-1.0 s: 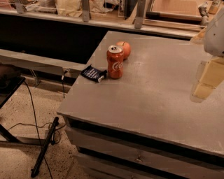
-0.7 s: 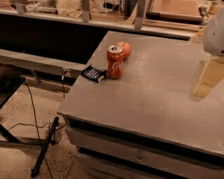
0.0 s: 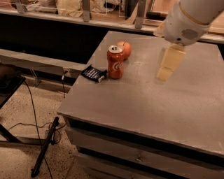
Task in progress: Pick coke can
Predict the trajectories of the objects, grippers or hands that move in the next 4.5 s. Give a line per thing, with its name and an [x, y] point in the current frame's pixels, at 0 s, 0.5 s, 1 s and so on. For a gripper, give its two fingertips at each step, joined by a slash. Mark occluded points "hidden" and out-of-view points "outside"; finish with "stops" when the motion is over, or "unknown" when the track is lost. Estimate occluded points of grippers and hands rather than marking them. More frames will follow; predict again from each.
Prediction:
red coke can: [115, 62] [115, 62] [115, 62] [115, 62] [115, 62] [115, 62] [115, 62] [116, 60] [117, 58] [123, 49]
robot gripper: [160, 82]/[155, 34] [137, 74]/[133, 30] [127, 72]/[124, 29] [119, 70]/[117, 29] [117, 69]/[117, 31] [109, 69]/[112, 36] [109, 68]/[112, 37] [110, 64]/[113, 39] [111, 60]/[113, 41] [117, 50]/[117, 33]

